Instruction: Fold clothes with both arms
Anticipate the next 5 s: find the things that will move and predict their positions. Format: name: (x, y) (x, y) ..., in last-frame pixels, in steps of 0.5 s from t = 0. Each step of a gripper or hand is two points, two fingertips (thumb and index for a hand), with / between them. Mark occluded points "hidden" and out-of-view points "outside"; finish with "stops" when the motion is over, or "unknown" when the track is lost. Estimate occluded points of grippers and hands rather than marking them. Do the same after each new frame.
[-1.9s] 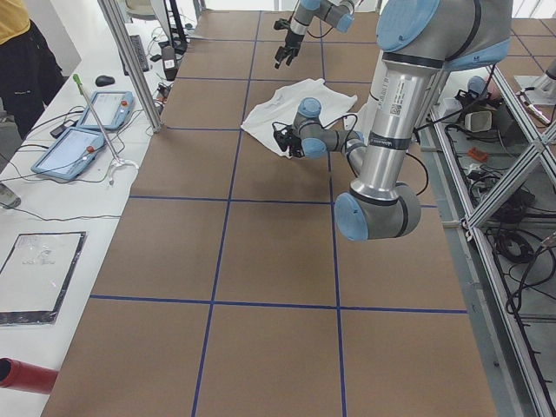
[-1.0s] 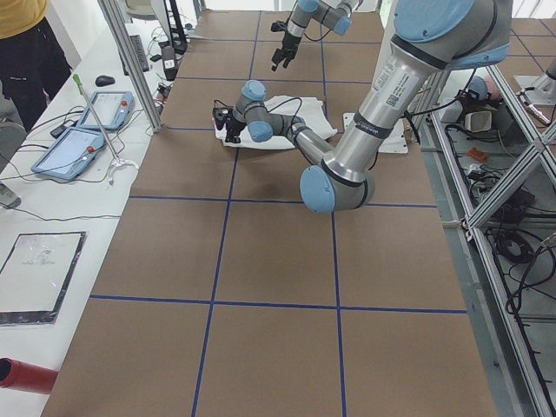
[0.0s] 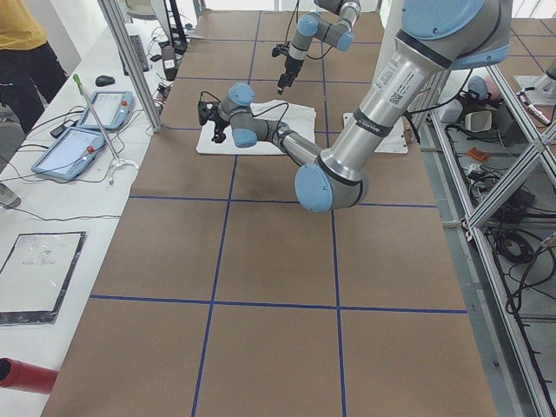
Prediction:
hand on the left: outside outside outside outside outside outside outside (45, 55)/(42, 60) (32, 66)/(29, 71) (19, 77)/(17, 83) (13, 71)/(10, 77)
robot's left gripper: (213, 140)/(211, 122) (223, 142)/(222, 121) stops
robot's right gripper: (279, 94)/(288, 88) (297, 112)/(298, 99) (308, 117)/(305, 104) (311, 120)/(307, 106) (306, 111)/(302, 97) (305, 100)/(301, 86) (304, 107)/(307, 95) (299, 111)/(310, 105) (298, 111)/(310, 107) (302, 112)/(314, 108) (303, 113)/(314, 109)

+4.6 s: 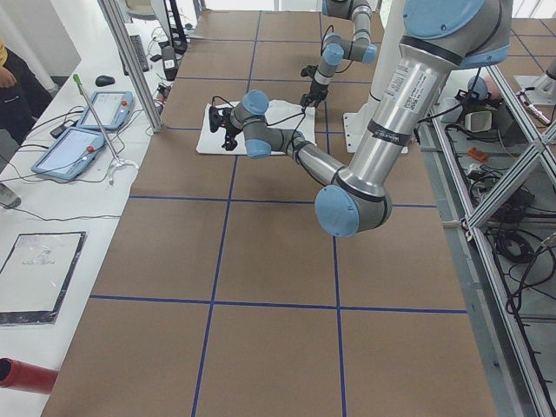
white shirt: (256, 128) (256, 128) (256, 128) (257, 128) (258, 127) (259, 127) (260, 126) (260, 126) (261, 126) (272, 123) (269, 124)
hand on the left: (16, 80)/(13, 86) (12, 67)/(8, 74) (12, 56)/(7, 63) (40, 62)/(37, 68) outside outside outside outside outside outside outside
hand on the right: outside outside (29, 27)/(32, 32) (65, 36)/(71, 40) (72, 43)/(77, 47) (66, 48)/(71, 52) (61, 53)/(65, 58) (51, 59)/(56, 63) (40, 66)/(45, 69) (38, 63)/(42, 67) (38, 61)/(43, 65)
robot's left gripper: (224, 146)/(222, 125) (223, 146)/(222, 125) (223, 145)/(221, 124) (227, 143)/(224, 122) (275, 135)/(269, 115) (311, 141)/(302, 124) (317, 147)/(309, 132) (317, 147)/(311, 138) (315, 139)/(315, 139) (327, 124)/(327, 124) (312, 112)/(312, 112)
robot's right gripper: (303, 112)/(314, 108) (304, 113)/(313, 109) (307, 112)/(308, 111) (307, 109)/(308, 109) (308, 105)/(309, 105) (308, 104)/(309, 104) (308, 104)/(309, 104) (308, 104)/(309, 104) (309, 104)/(310, 104) (320, 94)/(321, 94) (307, 82)/(308, 82)

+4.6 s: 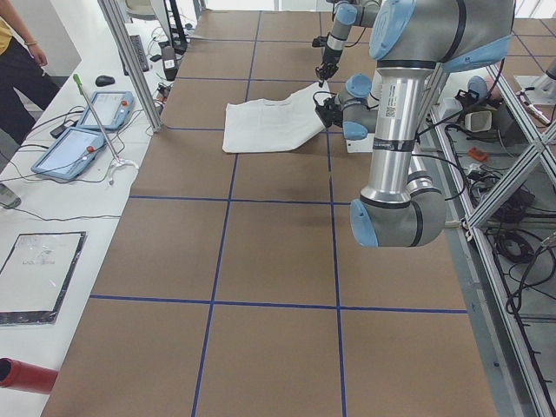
white shirt: (276, 123) (266, 124) (260, 125) (255, 125) (251, 127) stops
hand on the left: outside outside outside outside outside outside outside outside outside (18, 50)/(16, 56) (38, 61)/(36, 67)
hand on the right: (37, 62)/(42, 66) (38, 61)/(43, 65) (40, 62)/(45, 66) (42, 63)/(47, 68) (43, 65)/(48, 69) (43, 62)/(49, 67) (44, 59)/(50, 63) (55, 51)/(60, 56) (65, 43)/(70, 48) (75, 38)/(81, 42) (84, 40)/(90, 44)
robot's left gripper: (327, 120)/(327, 120) (301, 111)/(301, 111) (267, 119)/(267, 119) (251, 125)/(251, 124) (229, 138)/(229, 137) (206, 152)/(203, 135) (207, 155)/(208, 135) (204, 178)/(213, 158) (191, 219)/(204, 196) (211, 253)/(222, 225) (231, 267)/(242, 238)
robot's right gripper: (320, 88)/(321, 88) (298, 83)/(299, 82) (270, 82)/(271, 82) (251, 88)/(252, 88) (231, 96)/(235, 95) (210, 80)/(221, 75) (220, 66)/(229, 61) (237, 38)/(242, 33) (250, 13)/(253, 7) (259, 9)/(261, 3) (260, 15)/(261, 8)

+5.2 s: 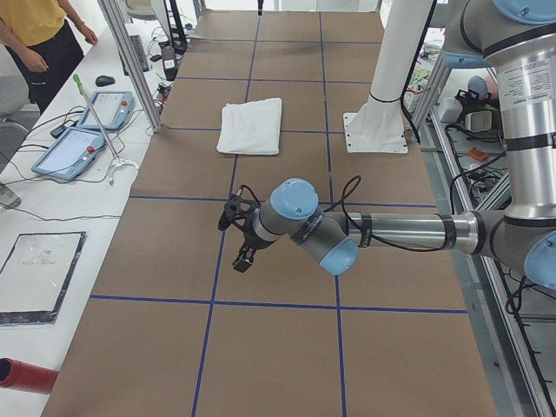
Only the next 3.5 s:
robot's left gripper: (235, 264)/(247, 236) (239, 271)/(250, 242) (245, 266)/(253, 237) (248, 261)/(253, 232) (253, 280)/(256, 251) (243, 268)/(247, 239) (241, 260)/(246, 232) (243, 264)/(248, 235)
robot's right gripper: (260, 17)/(261, 9) (261, 22)/(261, 15) (262, 25)/(262, 17) (265, 24)/(266, 16) (267, 20)/(268, 13) (271, 19)/(272, 12) stops

